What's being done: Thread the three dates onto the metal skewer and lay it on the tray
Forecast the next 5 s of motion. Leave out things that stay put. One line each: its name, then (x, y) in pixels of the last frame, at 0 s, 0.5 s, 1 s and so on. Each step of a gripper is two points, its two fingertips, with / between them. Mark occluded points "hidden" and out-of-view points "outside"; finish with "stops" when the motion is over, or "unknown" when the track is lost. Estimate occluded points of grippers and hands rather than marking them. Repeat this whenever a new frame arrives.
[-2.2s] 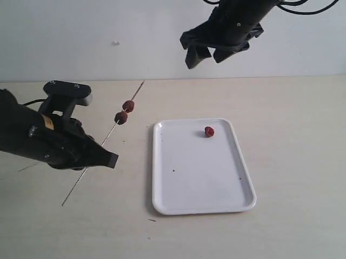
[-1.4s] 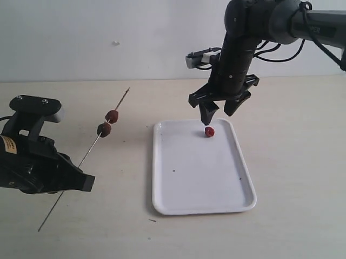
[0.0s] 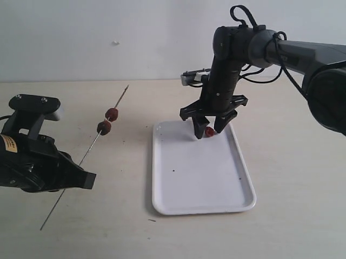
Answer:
thin metal skewer: (84, 158) (84, 158) (84, 158) (84, 158) (87, 156) (92, 151) (94, 135) (99, 130) (109, 128) (114, 122) (112, 118)
dark red date: (104, 128) (104, 128) (104, 128) (104, 128) (105, 126) (109, 120) (106, 106) (111, 101) (119, 101) (125, 95) (122, 91)
red date: (112, 114) (112, 114) (112, 114) (112, 114) (112, 113) (115, 107) (111, 91) (115, 87) (124, 88) (129, 81) (127, 77)
robot's left gripper: (81, 174)/(82, 174) (81, 174)/(82, 174) (81, 174)/(82, 174) (81, 174)/(83, 174) (83, 175)/(85, 175) (91, 168)/(92, 168) (93, 150)/(94, 150) (99, 141)/(100, 141) (105, 147)/(107, 147) (120, 137)/(121, 137) (112, 134)/(113, 134)
robot's right gripper: (198, 138)/(218, 133) (198, 139)/(217, 134) (202, 138)/(213, 135) (203, 138)/(212, 136) (186, 113)/(194, 113) (138, 72)/(146, 76) (128, 44)/(135, 50) (129, 38)/(135, 45) stops

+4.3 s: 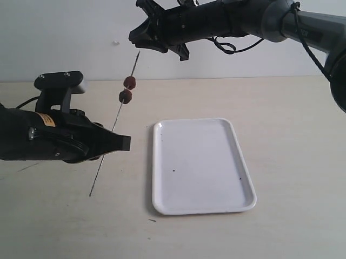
thin metal skewer: (115, 124) (112, 120) (111, 116) (111, 115) (115, 111) (121, 101) (119, 88) (121, 79) (124, 101) (175, 141) (190, 151)
dark red date: (125, 97) (123, 92) (122, 89) (122, 88) (125, 84) (128, 76) (125, 65) (126, 57) (135, 79) (185, 118) (196, 126)
red date: (130, 83) (128, 79) (126, 75) (126, 74) (128, 70) (130, 62) (128, 53) (128, 49) (137, 71) (188, 110) (198, 121)
bright red date: hidden hidden hidden hidden hidden hidden hidden (130, 39) (142, 63) (192, 101) (200, 115)
robot's left gripper: (114, 144)/(115, 144) (119, 135)/(120, 135) (111, 135)/(112, 135) (111, 134)/(112, 134) (115, 129)/(116, 129) (121, 118)/(122, 118) (122, 99)/(123, 99) (122, 97)/(123, 97) (125, 118)/(126, 118) (177, 157)/(178, 157) (194, 164)/(195, 164)
robot's right gripper: (130, 36)/(136, 43) (128, 38)/(135, 45) (128, 38)/(135, 45) (128, 38)/(134, 45) (125, 38)/(132, 45) (126, 37)/(133, 44) (124, 38)/(131, 45) (118, 33)/(136, 52) (142, 28)/(166, 43) (207, 29)/(207, 29) (242, 30)/(242, 30)

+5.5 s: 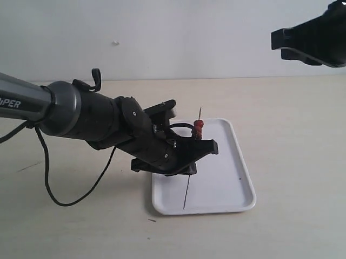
thin metal skewer: (192, 158) (191, 167) stops
dark red date: (197, 135) (195, 145) stops
red date: (197, 130) (197, 138) stops
robot's left gripper: (196, 170)/(198, 170) (195, 181)/(196, 180) (187, 181)/(207, 177) (186, 167)/(208, 166) (179, 130)/(180, 130) (88, 74)/(89, 75) outside outside outside outside outside
robot's right gripper: (283, 54)/(283, 54) (306, 30)/(306, 30) (306, 29)/(306, 29) (305, 30)/(306, 30) (332, 32)/(332, 32) outside outside outside stops

